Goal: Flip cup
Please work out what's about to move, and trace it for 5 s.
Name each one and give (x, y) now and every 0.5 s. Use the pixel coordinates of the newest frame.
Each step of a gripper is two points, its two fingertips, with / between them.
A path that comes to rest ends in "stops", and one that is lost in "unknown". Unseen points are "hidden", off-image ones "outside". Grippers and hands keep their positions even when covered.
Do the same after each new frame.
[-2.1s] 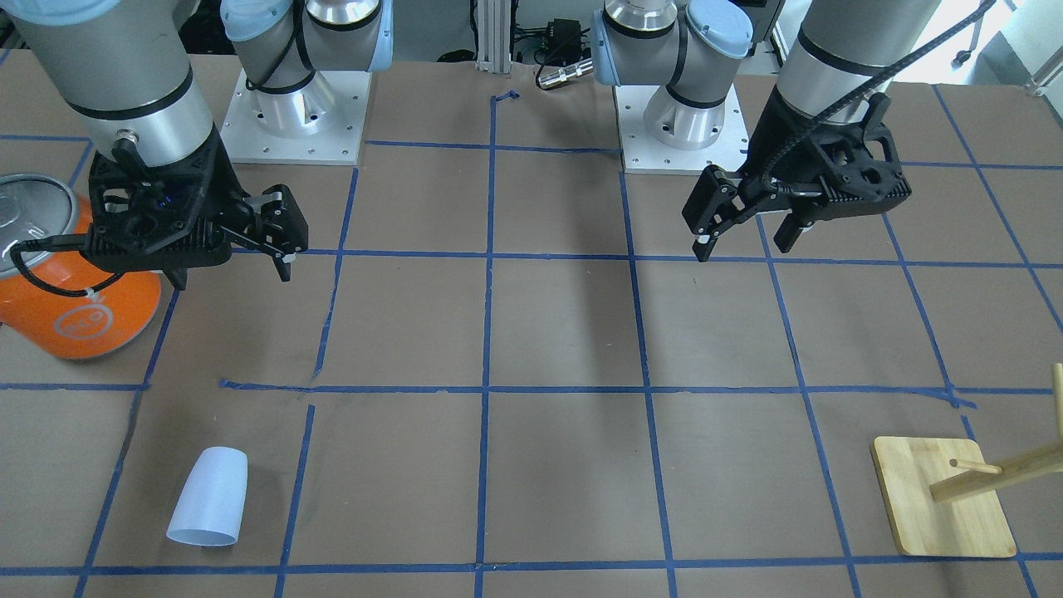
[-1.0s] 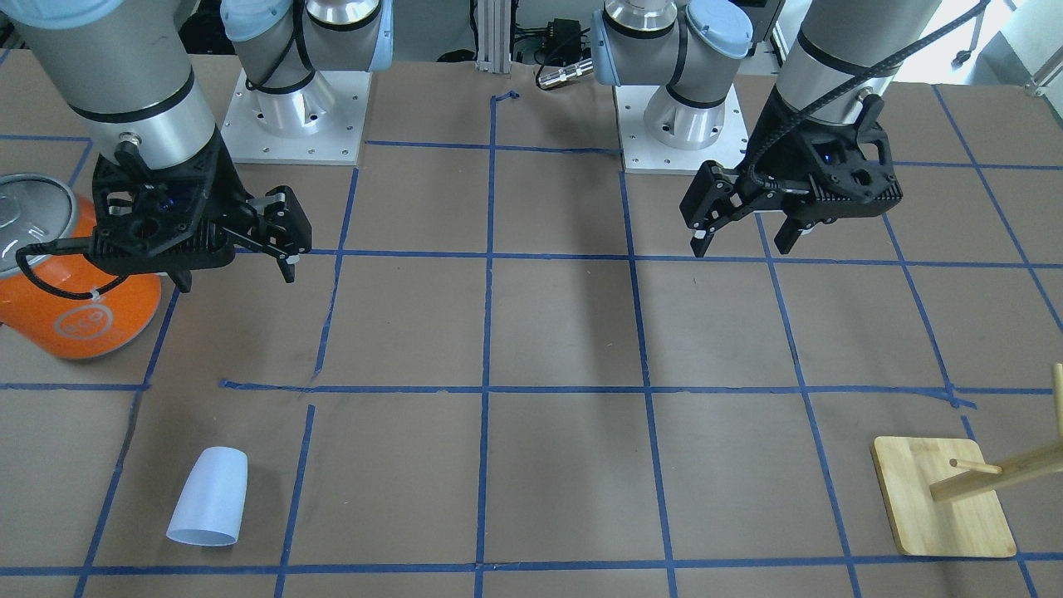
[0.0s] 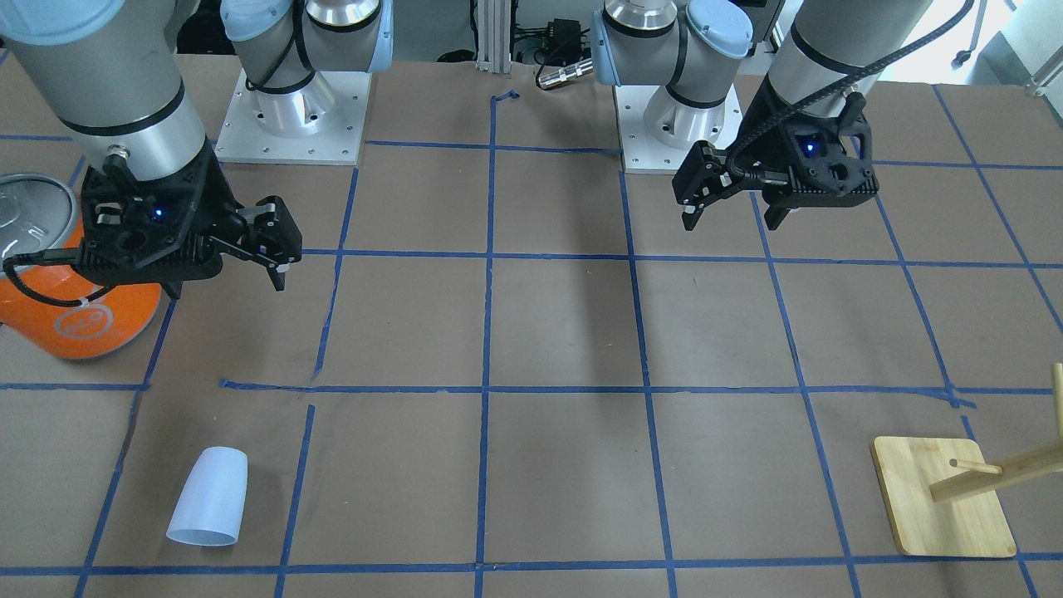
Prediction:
light blue cup: (209, 497) (209, 497) (209, 497) (209, 497) (210, 498) (211, 500) (213, 502) (320, 477) (436, 451) (510, 426) (531, 403)
robot's left gripper: (764, 225)/(689, 226) (764, 224)/(689, 225) (764, 223)/(689, 224) (765, 222)/(689, 223) (783, 223)/(705, 223) stops
robot's right gripper: (279, 286)/(184, 293) (225, 342)/(130, 345) (221, 434)/(134, 438) (235, 491)/(155, 498) (241, 505)/(165, 512) (250, 510)/(179, 518) (246, 523)/(184, 529) (308, 523)/(241, 538) (482, 464)/(431, 500) (555, 411)/(542, 460) (563, 383)/(567, 428)

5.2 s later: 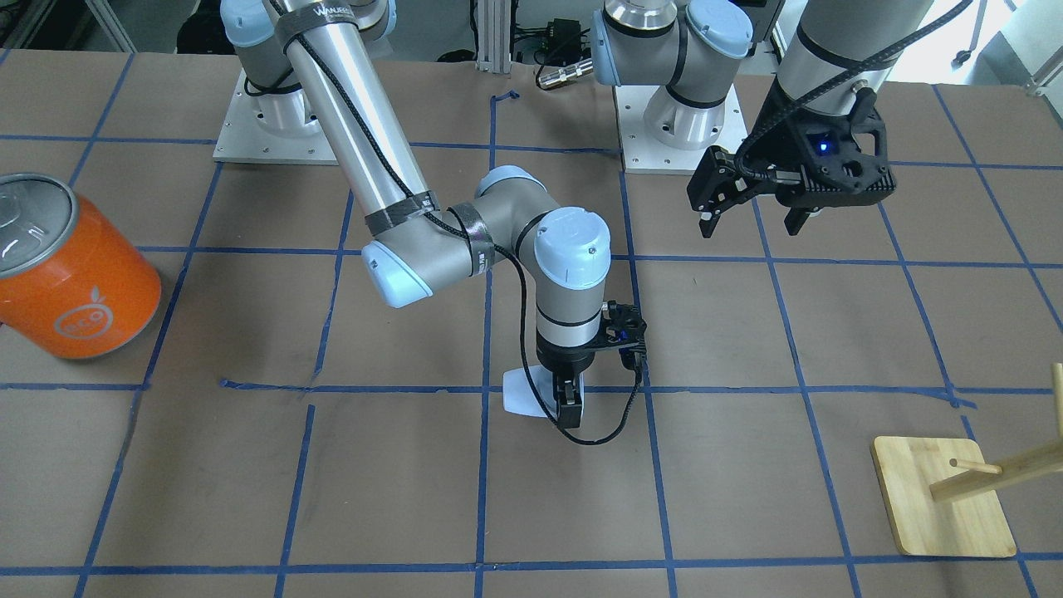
light blue cup: (541, 392) (552, 388) (562, 385) (565, 385) (566, 386) (566, 387) (566, 387) (566, 387) (564, 387) (566, 390) (595, 410)
robot's left gripper: (785, 230)/(707, 233) (786, 230)/(707, 233) (785, 231)/(707, 233) (781, 248)/(707, 246) (753, 294)/(697, 276) (709, 323)/(664, 306) (666, 348)/(633, 332) (633, 384)/(608, 368) (585, 379)/(559, 363) (559, 374)/(550, 368) (557, 379)/(556, 379)
robot's right gripper: (560, 372)/(565, 416) (572, 362)/(579, 404) (576, 358)/(583, 407) (574, 347)/(580, 399) (490, 337)/(471, 397) (356, 304)/(296, 352) (311, 295)/(234, 316) (224, 316)/(147, 321) (199, 316)/(121, 316) (194, 295)/(111, 292) (200, 281)/(114, 279)

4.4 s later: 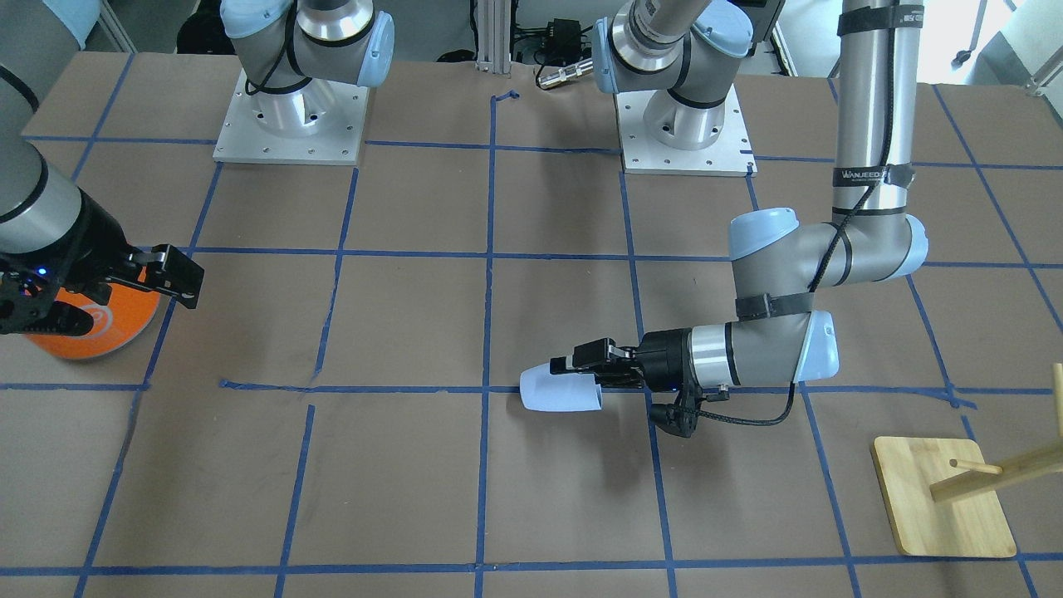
light blue cup: (561, 387) (590, 407) (621, 427) (699, 452) (766, 473) stops
robot's left gripper: (564, 376)/(549, 366) (555, 376)/(554, 375) (612, 410)/(610, 410) (725, 458)/(721, 457) (746, 457)/(742, 457) (743, 458)/(738, 457) (769, 450)/(726, 441) (818, 371)/(739, 358) (823, 309)/(738, 294) (813, 266)/(727, 257) (798, 225)/(715, 218)
robot's right gripper: (193, 301)/(112, 297) (199, 282)/(113, 280) (237, 267)/(150, 268) (256, 248)/(168, 251) (256, 239)/(167, 242) stops

